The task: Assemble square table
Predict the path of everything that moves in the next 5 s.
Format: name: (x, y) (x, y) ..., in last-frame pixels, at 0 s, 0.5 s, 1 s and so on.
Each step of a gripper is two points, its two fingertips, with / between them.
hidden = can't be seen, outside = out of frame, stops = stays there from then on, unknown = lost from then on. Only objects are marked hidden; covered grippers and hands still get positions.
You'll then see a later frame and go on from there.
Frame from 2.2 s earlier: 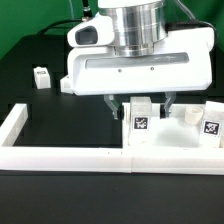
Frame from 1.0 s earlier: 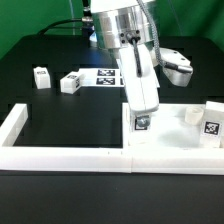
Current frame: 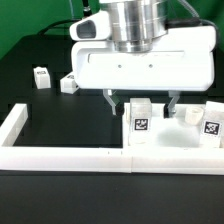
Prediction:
gripper: (123, 115)/(166, 115) (133, 115)/(159, 116) (132, 115)/(147, 119) (139, 115)/(141, 121) (129, 114)/(157, 121) (121, 117)/(161, 119) (124, 119)/(159, 120) (132, 118)/(145, 122) (143, 118)/(142, 124) (129, 115)/(145, 126) (122, 117)/(154, 124)

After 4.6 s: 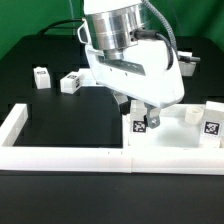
gripper: (127, 114)/(149, 125) (123, 118)/(161, 122) (132, 119)/(154, 122) (135, 117)/(145, 123) (146, 119)/(141, 127) (144, 117)/(137, 125) (157, 94)/(145, 110) (169, 77)/(159, 92) (169, 73)/(171, 88) (162, 72)/(167, 88) (170, 95)/(177, 108)

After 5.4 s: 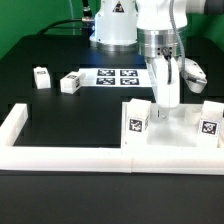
white table leg: (138, 125) (139, 124) (140, 123) (142, 122) (148, 117) (153, 112) (160, 105) (164, 96) (162, 89) (155, 88) (171, 92)
white table leg: (210, 126) (210, 126) (211, 124) (204, 119) (188, 107) (172, 94) (153, 84) (131, 80) (110, 80) (102, 84) (115, 90)
white square tabletop: (171, 130) (171, 129) (171, 128) (165, 126) (150, 122) (134, 118) (126, 114) (125, 112) (122, 113) (122, 115) (144, 119)
gripper: (159, 103)/(164, 117) (162, 106)/(165, 114) (162, 110)/(163, 111) (162, 110)/(163, 111) (131, 107)/(132, 108) (119, 106)/(121, 107) (88, 109)/(91, 109) (92, 120)/(94, 119) (99, 125)/(101, 123) (106, 130)/(106, 129) (151, 140)/(151, 139)

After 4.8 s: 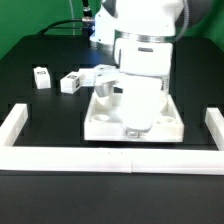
white table leg: (159, 89) (188, 96) (196, 92) (195, 94) (194, 96) stops
white table leg: (104, 87) (130, 93) (135, 92) (134, 93) (134, 95) stops
white square tabletop: (133, 116) (162, 124) (171, 124) (170, 125) (169, 127) stops
gripper: (133, 135)/(133, 134) (160, 144)/(160, 143) (174, 144)/(173, 142) (168, 143)/(167, 139) (169, 151)/(165, 133) (168, 151)/(164, 133) (112, 109)/(114, 94) (101, 102)/(115, 90) (48, 78)/(78, 72) (48, 77)/(82, 74) (45, 72)/(77, 73)

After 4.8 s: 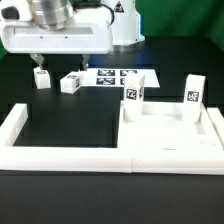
white table leg: (72, 82) (72, 82) (72, 82) (72, 82) (72, 82) (72, 82) (74, 82) (73, 79) (69, 74) (67, 67) (67, 53)
gripper: (46, 70)/(78, 70) (47, 72)/(79, 73) (53, 79)/(81, 80) (52, 80)/(79, 81) (53, 80)/(80, 81) (63, 82)/(89, 83) (70, 82)/(81, 83) (70, 82)/(81, 83) (64, 67)/(77, 66) (61, 64)/(75, 63) (59, 46)/(76, 44)

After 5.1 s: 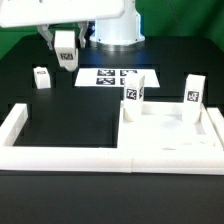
white table leg: (67, 50) (126, 69) (178, 84) (211, 96) (213, 100) (211, 108) (210, 116) (210, 119) (211, 120) (209, 120) (203, 118)
gripper: (59, 49)/(76, 48) (134, 65)/(154, 64) (152, 74)/(172, 73) (203, 91)/(222, 92) (204, 91)/(222, 91) (203, 101)/(222, 102) (203, 108)/(222, 109) (203, 114)/(222, 115) (193, 113)/outside (190, 113)/outside (169, 107)/(213, 111)

